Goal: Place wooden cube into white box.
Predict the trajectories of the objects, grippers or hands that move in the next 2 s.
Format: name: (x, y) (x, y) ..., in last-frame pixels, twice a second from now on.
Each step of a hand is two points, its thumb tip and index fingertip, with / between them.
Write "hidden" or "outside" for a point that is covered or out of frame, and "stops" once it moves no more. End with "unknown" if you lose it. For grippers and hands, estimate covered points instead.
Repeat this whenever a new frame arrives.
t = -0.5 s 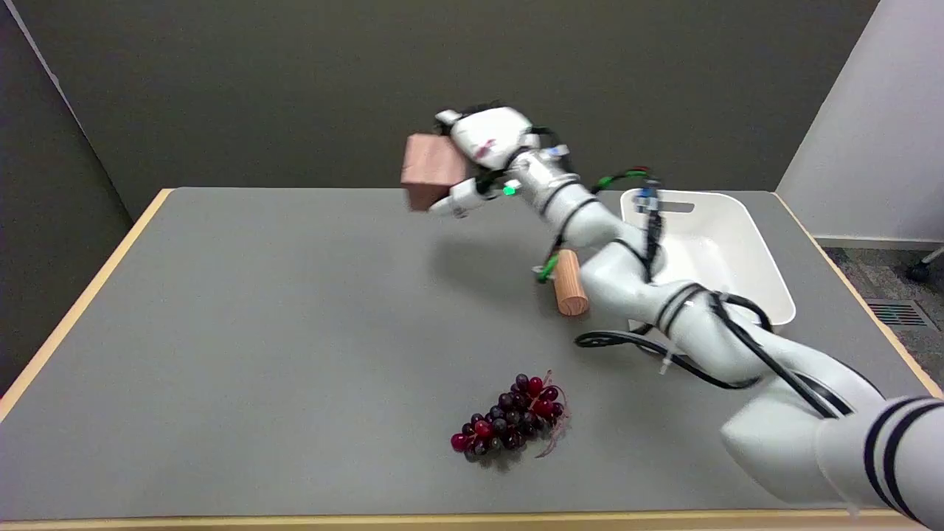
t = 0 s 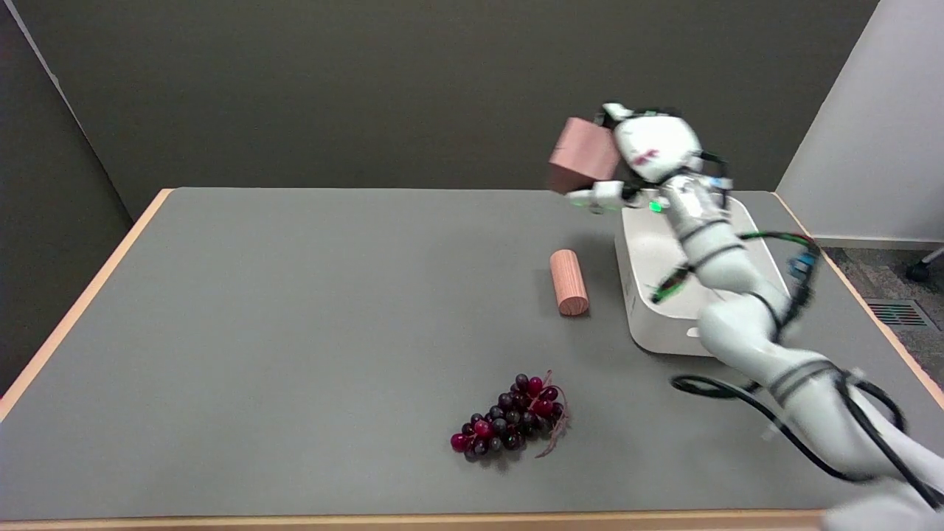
wooden cube: (583, 156) (692, 158) (696, 201) (702, 253) (714, 268)
robot hand: (568, 198)/(597, 121) (673, 202)/(717, 128) (678, 215)/(712, 141) (678, 204)/(712, 128) (683, 186)/(726, 111)

